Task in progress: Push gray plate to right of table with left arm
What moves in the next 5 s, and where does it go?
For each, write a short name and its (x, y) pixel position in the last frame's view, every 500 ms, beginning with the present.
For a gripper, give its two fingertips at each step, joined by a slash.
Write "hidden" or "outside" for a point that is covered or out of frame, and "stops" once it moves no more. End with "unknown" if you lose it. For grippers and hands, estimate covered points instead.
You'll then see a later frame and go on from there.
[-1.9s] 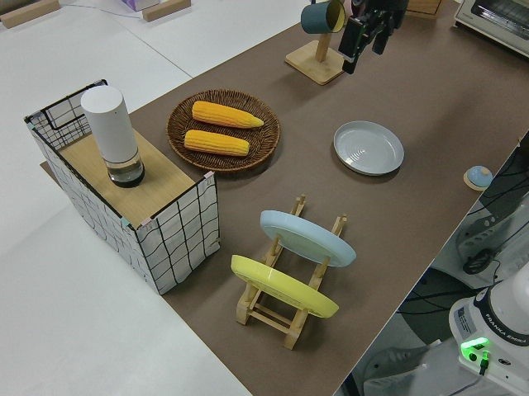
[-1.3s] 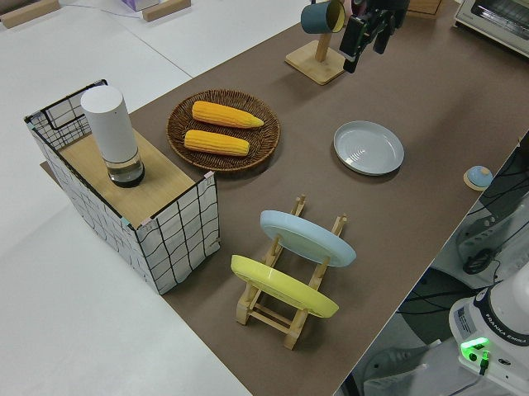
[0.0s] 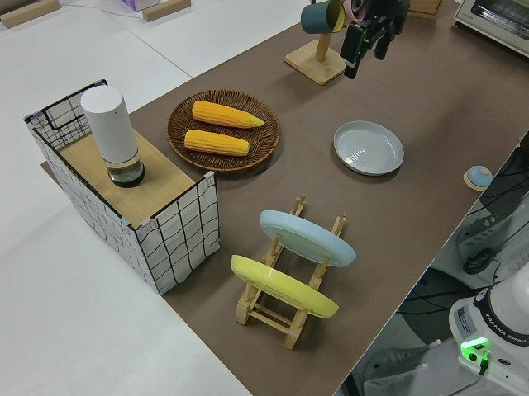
robot's left gripper: (378, 57)/(351, 75) (377, 72)/(352, 90) (374, 87)/(350, 105) (373, 93)/(349, 111) (374, 103)/(353, 121) (373, 118)/(353, 137) (376, 136)/(356, 156) (373, 153)/(354, 172) (369, 159)/(350, 179) (367, 162)/(349, 181) (360, 168)/(352, 177)

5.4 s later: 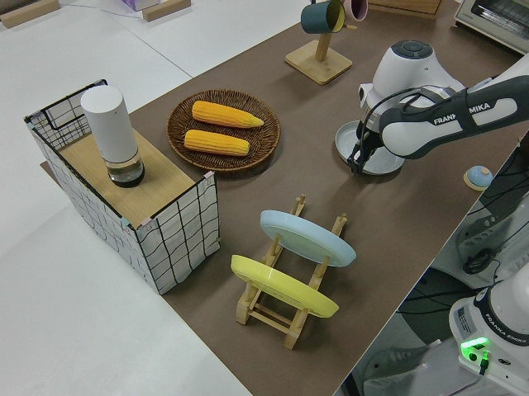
gray plate: (370, 148) (371, 148) (376, 143) (384, 135) (398, 123) (413, 111) (422, 100) (430, 92) (438, 86) (442, 84) (445, 83)
robot's left gripper: (356, 170)/(354, 172) (355, 169)/(354, 169) (355, 166)/(355, 167) (365, 156)/(364, 156) (381, 142)/(381, 142) (398, 128)/(398, 129) (409, 117)/(409, 117) (413, 112)/(413, 112) (425, 104)/(425, 104) (435, 100)/(434, 100) (435, 92)/(429, 104)

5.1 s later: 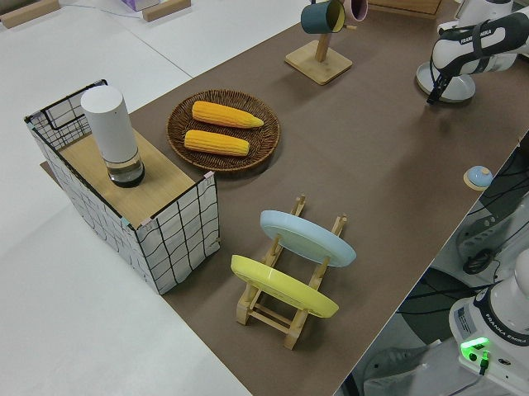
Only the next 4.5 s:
robot's left gripper: (436, 88)/(428, 104) (435, 85)/(426, 105) (429, 82)/(420, 101) (417, 80)/(405, 97) (407, 77)/(391, 94) (388, 79)/(369, 98) (375, 84)/(351, 106) (369, 85)/(342, 105) (364, 78)/(338, 99) (362, 70)/(336, 92)

